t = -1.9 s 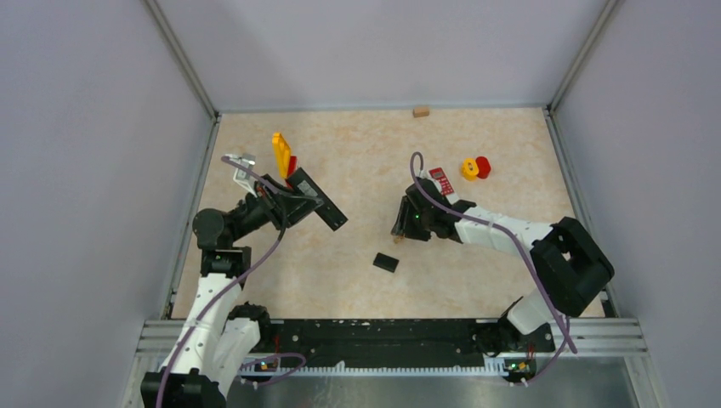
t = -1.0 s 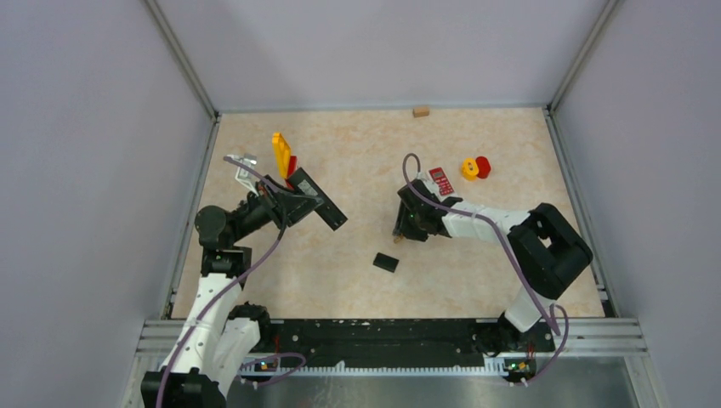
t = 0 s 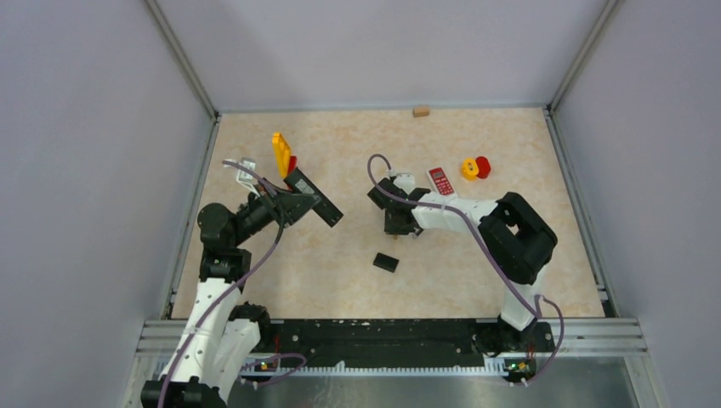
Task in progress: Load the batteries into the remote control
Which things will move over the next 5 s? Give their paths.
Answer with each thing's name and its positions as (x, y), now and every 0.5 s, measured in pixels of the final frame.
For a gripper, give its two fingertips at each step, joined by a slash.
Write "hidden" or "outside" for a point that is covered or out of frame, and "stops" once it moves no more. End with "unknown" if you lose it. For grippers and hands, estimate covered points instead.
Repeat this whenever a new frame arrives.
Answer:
orange battery: (394, 234) (389, 202) (371, 186) (350, 192) (334, 205) stops
robot's right gripper: (395, 230)/(397, 230) (388, 201)/(389, 200) (371, 177)/(372, 176) (344, 192)/(345, 191) (334, 209)/(334, 208) (333, 206)/(334, 205) (332, 211)/(334, 207) (332, 211)/(337, 203) (328, 214)/(343, 195) (336, 200)/(362, 189) (337, 189)/(351, 199)

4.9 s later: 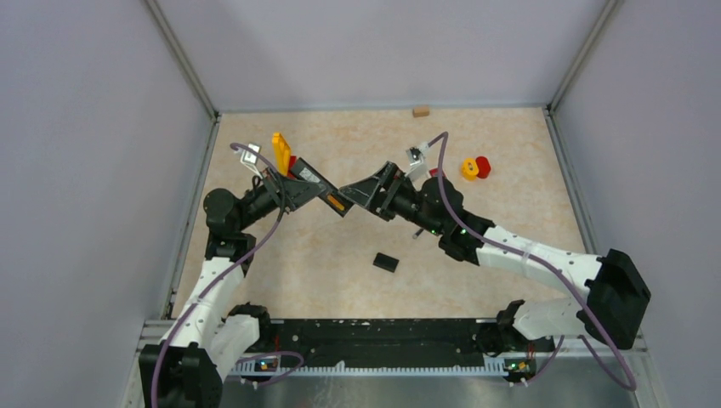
dark battery: (418, 233) (418, 233) (418, 233) (418, 233) (418, 233) (418, 233) (418, 233) (418, 233) (418, 233) (419, 234) (410, 216)
robot's right gripper: (340, 190)/(355, 199) (327, 196)/(334, 206) (324, 197)/(330, 207) (323, 196)/(328, 204) (324, 196)/(327, 202) (324, 191)/(330, 201) (368, 184)/(384, 190) (418, 222)/(430, 225) (416, 231)/(428, 234) (419, 232)/(423, 233) (417, 228)/(420, 228)

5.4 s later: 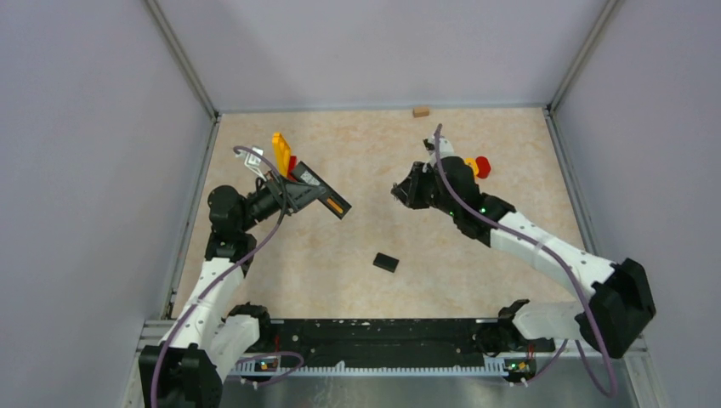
black remote control: (322, 190) (323, 193) (324, 191) (325, 190) (328, 195) (330, 200) stops
orange battery: (335, 206) (337, 208) (337, 207) (337, 206) (339, 210) (341, 215) stops
dark battery: (395, 187) (383, 185) (372, 198) (362, 193) (357, 187) (356, 205) hidden hidden hidden hidden hidden
robot's left gripper: (324, 188)/(325, 187) (326, 191)/(327, 190) (327, 190)/(328, 189) (326, 188)/(327, 188) (328, 190)/(329, 189) (334, 200)/(335, 198) stops
robot's right gripper: (395, 189)/(396, 189) (381, 186)/(382, 184) (366, 210)/(366, 207) (365, 204)/(367, 202) (363, 191)/(365, 190) (350, 207)/(352, 206) (349, 213)/(350, 211) (348, 216)/(349, 215) (346, 218)/(349, 215) (345, 220)/(349, 216) (338, 219)/(355, 204)

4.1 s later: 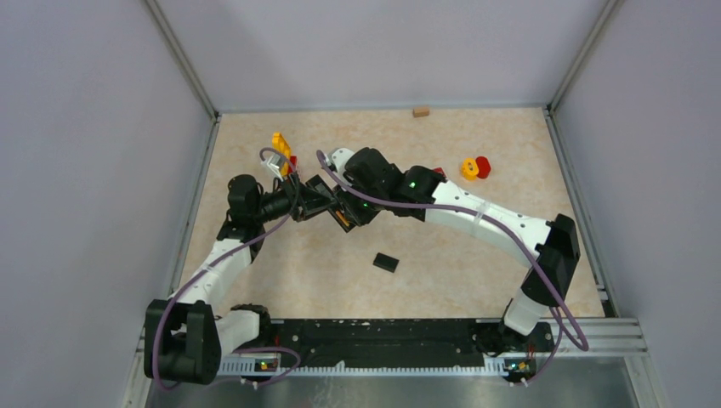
black remote control: (331, 204) (331, 202) (331, 201) (331, 197) (329, 183) stops
orange battery: (342, 219) (342, 217) (342, 215) (343, 210) (341, 194) stops
dark battery: hidden hidden hidden (346, 207) (344, 191) stops
robot's left gripper: (335, 202)/(336, 200) (335, 202)/(336, 200) (335, 202)/(336, 200) (335, 195)/(336, 192) (333, 179)/(332, 175) stops
robot's right gripper: (346, 218)/(349, 215) (345, 220)/(349, 216) (337, 218)/(356, 202) (350, 202)/(371, 193) (361, 193)/(373, 196) (360, 188)/(365, 191) (355, 192)/(360, 195) (355, 191)/(360, 194) (354, 191)/(360, 194) (351, 190)/(356, 193) (348, 190)/(352, 192)

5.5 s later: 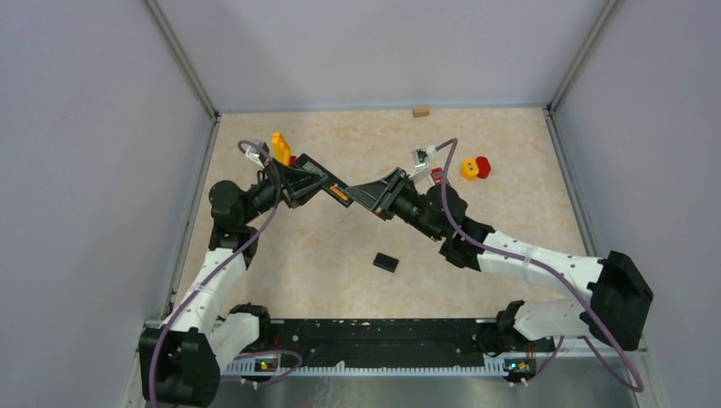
black remote control: (324, 180) (325, 185) (313, 189) (302, 194) (301, 196) (302, 197) (306, 195) (311, 193) stops
orange battery: (338, 193) (338, 200) (326, 204) (316, 208) (314, 211) (316, 212) (321, 211) hidden hidden hidden hidden
dark battery: (341, 189) (341, 198) (329, 201) (318, 206) (317, 208) (319, 210) (323, 209) hidden hidden hidden hidden
black battery cover: (385, 263) (385, 263) (385, 263) hidden hidden hidden hidden (335, 204) hidden hidden hidden
robot's left gripper: (328, 178)/(327, 175) (329, 181)/(329, 179) (315, 186)/(317, 184) (301, 194)/(304, 192) (302, 196)/(305, 194) (303, 197)/(306, 195) (308, 194)/(310, 192) (316, 190)/(318, 189) stops
robot's right gripper: (347, 188)/(349, 190) (363, 184)/(375, 186) (376, 213)/(395, 202) (383, 277)/(394, 256) (386, 274)/(394, 256) (390, 273)/(396, 260) (379, 252)/(386, 242) (351, 217)/(359, 207) (336, 221)/(344, 209) stops

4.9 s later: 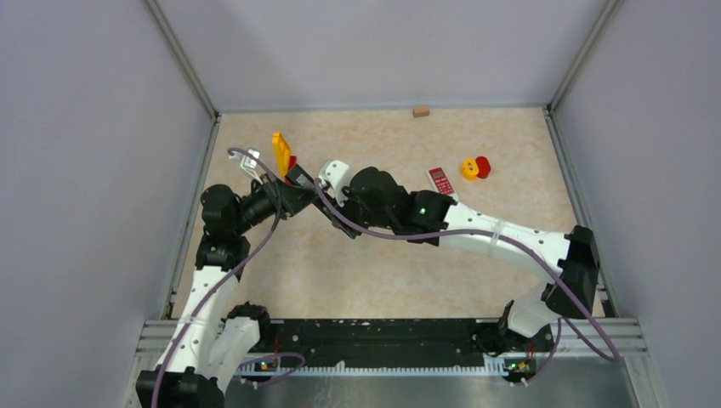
black remote control: (313, 194) (312, 195) (313, 195) (314, 195) (318, 199) (319, 204) (321, 208) (323, 209) (324, 209) (323, 201) (322, 194)
black battery cover: hidden hidden hidden hidden hidden hidden hidden hidden (337, 224) (336, 216) (336, 209)
robot's left gripper: (319, 192)/(320, 191) (317, 192)/(319, 192) (317, 194)/(319, 194) (319, 194)/(320, 193) (320, 198)/(321, 197) (322, 201)/(324, 199) (325, 204)/(326, 202) (327, 206)/(328, 203) (327, 206)/(328, 203) (327, 198)/(327, 195) (325, 188)/(324, 185)
robot's right gripper: (335, 222)/(342, 210) (331, 223)/(339, 211) (331, 228)/(339, 216) (331, 230)/(339, 218) (331, 231)/(340, 222) (332, 232)/(343, 222) (329, 232)/(342, 219) (325, 229)/(344, 213) (331, 221)/(355, 204) (338, 215)/(359, 215) (335, 204)/(345, 213)

